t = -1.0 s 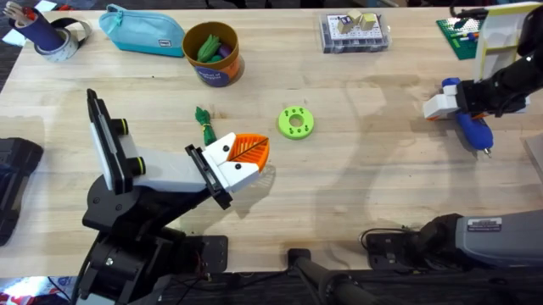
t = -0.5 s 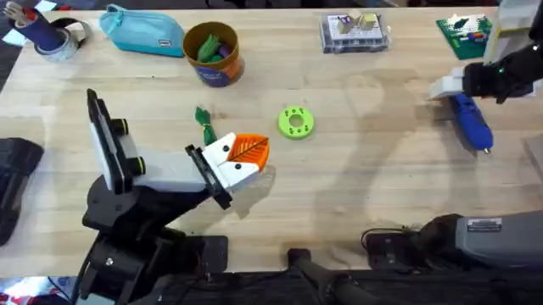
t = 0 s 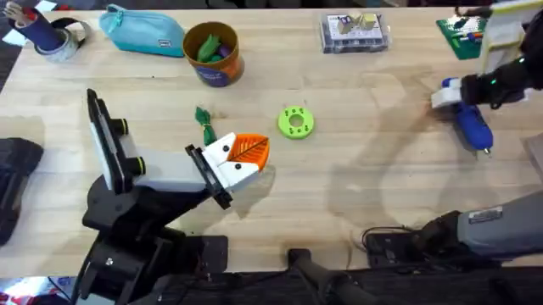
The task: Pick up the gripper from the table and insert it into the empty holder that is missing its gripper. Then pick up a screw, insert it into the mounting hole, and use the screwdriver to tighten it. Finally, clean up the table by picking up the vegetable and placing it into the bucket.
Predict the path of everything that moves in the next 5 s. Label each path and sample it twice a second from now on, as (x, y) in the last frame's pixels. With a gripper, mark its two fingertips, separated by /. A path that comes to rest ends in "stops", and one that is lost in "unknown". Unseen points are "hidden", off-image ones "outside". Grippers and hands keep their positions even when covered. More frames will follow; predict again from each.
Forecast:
blue electric screwdriver: (467, 116) (467, 116) (466, 116) (469, 116) (451, 95) (434, 74) (416, 53) (331, 51) (246, 48) (222, 52) (218, 62)
robot's right gripper: (441, 105)/(481, 101) (436, 106)/(469, 103) (453, 102)/(453, 102) (464, 99)/(464, 99) (509, 68)/(509, 68) (533, 43)/(533, 43) (415, 32)/(415, 32) outside (228, 22)/(228, 22) (199, 12)/(199, 12) (196, 26)/(196, 26)

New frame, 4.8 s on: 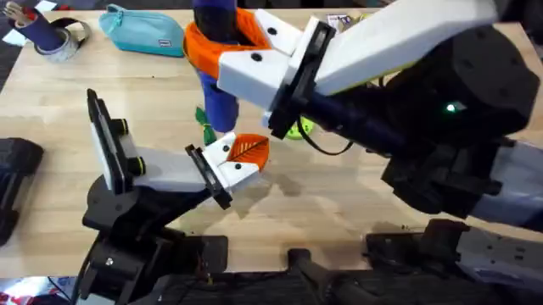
blue electric screwdriver: (217, 59) (218, 65) (221, 66) (222, 66) (222, 68) (221, 70) (221, 53) (221, 36) (318, 71) (395, 100) hidden
robot's right gripper: (196, 26)/(196, 26) (198, 31)/(198, 31) (201, 34)/(201, 34) (201, 34)/(201, 34) (201, 34)/(201, 34) (199, 40)/(199, 40) (192, 38)/(192, 38) outside (325, 36)/(325, 36) (363, 84)/(363, 84) (336, 105)/(339, 86)

